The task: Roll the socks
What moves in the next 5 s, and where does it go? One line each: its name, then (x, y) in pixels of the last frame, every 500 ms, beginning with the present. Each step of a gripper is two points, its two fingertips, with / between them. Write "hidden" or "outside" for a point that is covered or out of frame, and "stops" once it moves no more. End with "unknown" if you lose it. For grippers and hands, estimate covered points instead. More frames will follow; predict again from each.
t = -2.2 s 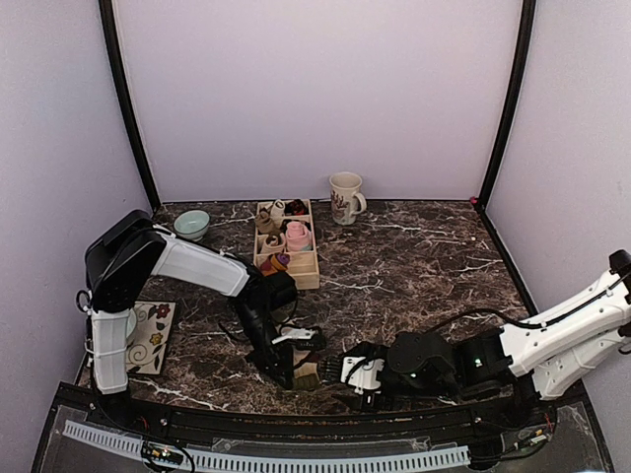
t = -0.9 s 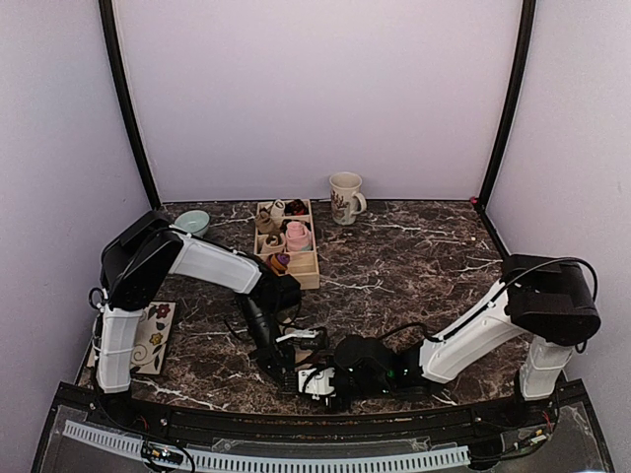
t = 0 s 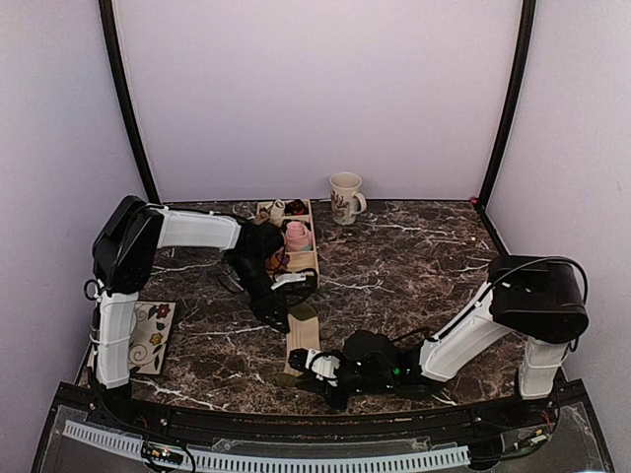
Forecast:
beige sock with olive toe: (303, 344) (308, 331) (314, 320) stops
robot's left gripper: (288, 322)/(287, 332) (303, 309)/(304, 313) (312, 297)/(313, 303) (278, 246)/(280, 257) (280, 352)/(275, 362) (301, 346)/(296, 359) (305, 336)/(300, 350) (303, 343)/(300, 350) (304, 333)/(299, 351) (303, 340)/(297, 356) (307, 338)/(301, 355)
robot's right gripper: (300, 384)/(300, 382) (305, 366)/(305, 364) (311, 352)/(311, 350) stops

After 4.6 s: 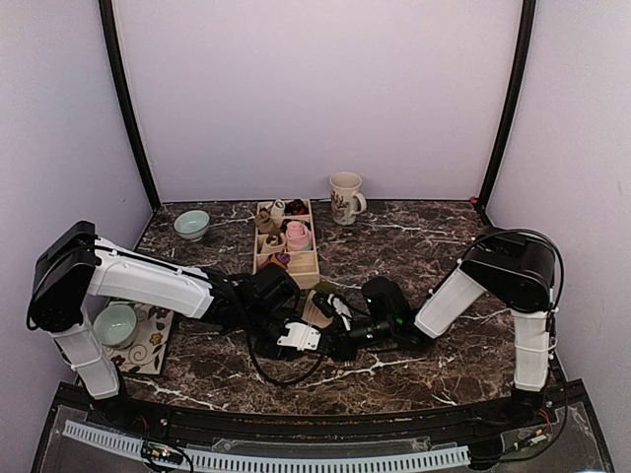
beige sock with olive toe: (315, 317) (315, 317) (315, 317) (320, 316) (326, 316) (326, 321) (323, 331) (319, 336) stops
robot's left gripper: (304, 339)/(298, 355) (306, 340)/(300, 357) (307, 341)/(302, 355) (313, 348)/(312, 349) (317, 347)/(316, 348) (317, 351)/(317, 352) (314, 366)/(313, 367) (311, 370)/(310, 370) (311, 369)/(310, 370) (303, 357)/(300, 363) (269, 305)/(270, 324)
robot's right gripper: (313, 353)/(313, 352) (313, 353)/(313, 352) (313, 353)/(313, 352) (323, 357)/(326, 351) (357, 356)/(381, 335) (378, 325)/(408, 299) (334, 368)/(337, 341) (323, 389)/(321, 369) (319, 382)/(318, 365) (315, 375)/(315, 372) (319, 373)/(320, 370)

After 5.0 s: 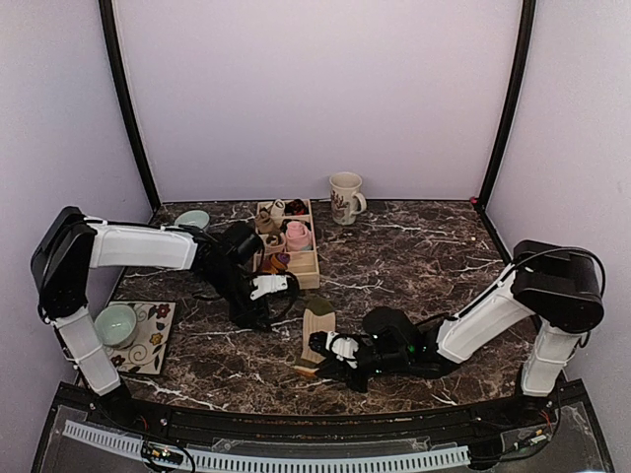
robot's left gripper: (269, 314)/(270, 329) (246, 250)/(255, 289) (287, 335)/(273, 367) (306, 359)/(300, 371) (315, 361)/(314, 363) (320, 361)/(319, 363) (319, 359)/(318, 361) (319, 360)/(318, 362) (319, 361)/(318, 362) (318, 361)/(318, 362) (318, 355)/(314, 362)
robot's right gripper: (319, 374)/(319, 372) (320, 369)/(321, 367) (318, 367)/(318, 366) (319, 366)/(320, 365) (322, 364)/(331, 356) (353, 343)/(382, 331) (407, 294)/(436, 278) (342, 377)/(353, 341) (324, 384)/(326, 357) (323, 374)/(327, 353) (323, 367)/(325, 358)

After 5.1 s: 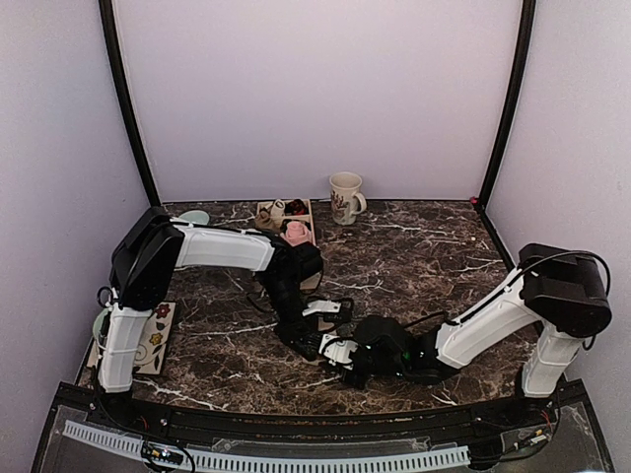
beige sock with olive toe: (319, 333) (314, 332) (307, 332) (304, 332) (305, 331) (307, 329) (308, 329) (308, 332) (308, 335) (307, 339) (306, 341)
robot's left gripper: (312, 351)/(309, 358) (274, 301)/(274, 312) (245, 250)/(248, 291) (285, 340)/(272, 367) (303, 352)/(299, 360) (301, 354)/(300, 355) (303, 348)/(303, 349) (304, 349)/(303, 350) (306, 354)/(306, 355) (306, 359)/(306, 360) (306, 360)/(306, 361)
robot's right gripper: (322, 366)/(324, 360) (315, 366)/(316, 363) (313, 365)/(314, 363) (308, 364)/(309, 363) (310, 362)/(311, 361) (311, 364)/(322, 350) (350, 344)/(379, 330) (399, 307)/(430, 304) (363, 320)/(396, 305) (348, 353)/(367, 327) (318, 370)/(327, 341)

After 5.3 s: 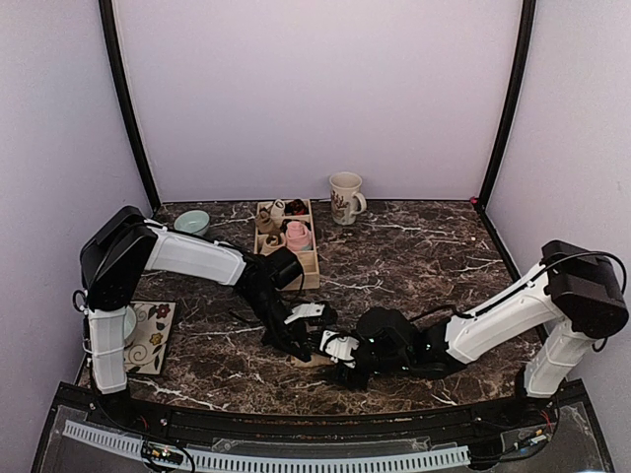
beige sock with olive toe: (306, 341) (305, 341) (301, 343) (294, 341) (292, 339) (293, 337) (292, 336) (290, 336) (286, 335) stops
robot's left gripper: (306, 360)/(306, 361) (305, 362)/(305, 362) (302, 361)/(301, 365) (280, 345)/(279, 352) (272, 329)/(272, 336) (289, 320)/(290, 327) (280, 313)/(281, 321) (221, 216)/(239, 248) (252, 341)/(240, 378) (273, 344)/(264, 368) (280, 350)/(272, 367)
robot's right gripper: (317, 376)/(323, 351) (315, 376)/(319, 355) (313, 366)/(315, 359) (308, 367)/(308, 366) (304, 367)/(304, 366) (304, 368)/(304, 367) (296, 368)/(296, 367) stops

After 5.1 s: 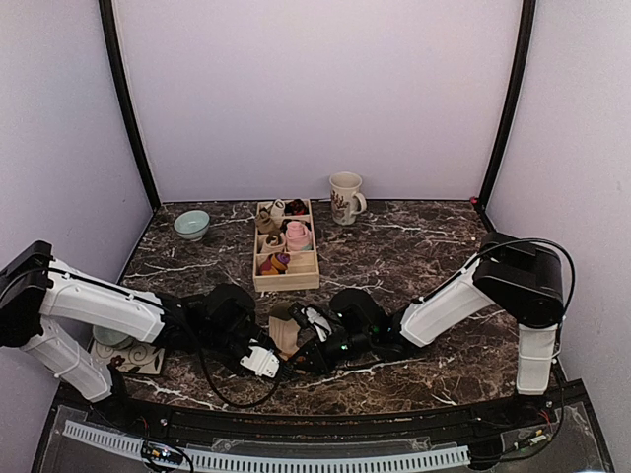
beige sock with olive toe: (284, 335) (284, 334) (287, 332) (292, 338) (292, 342) (290, 349) (287, 352) (285, 350) (283, 347) (280, 345) (273, 342)
robot's left gripper: (280, 351)/(273, 366) (279, 356)/(276, 364) (285, 355)/(284, 358) (286, 353)/(285, 356) (290, 356)/(289, 358) (283, 366)/(281, 368) (281, 368)/(280, 370) (280, 365)/(277, 371) (251, 326)/(250, 348) (254, 319)/(249, 342) (269, 349)/(261, 369)
robot's right gripper: (294, 366)/(294, 366) (294, 366)/(295, 366) (304, 356)/(330, 343) (397, 322)/(434, 317) (357, 348)/(377, 319) (306, 380)/(312, 347) (296, 382)/(297, 362) (295, 373)/(295, 369) (300, 375)/(301, 373) (299, 370)/(301, 369) (291, 368)/(292, 367)

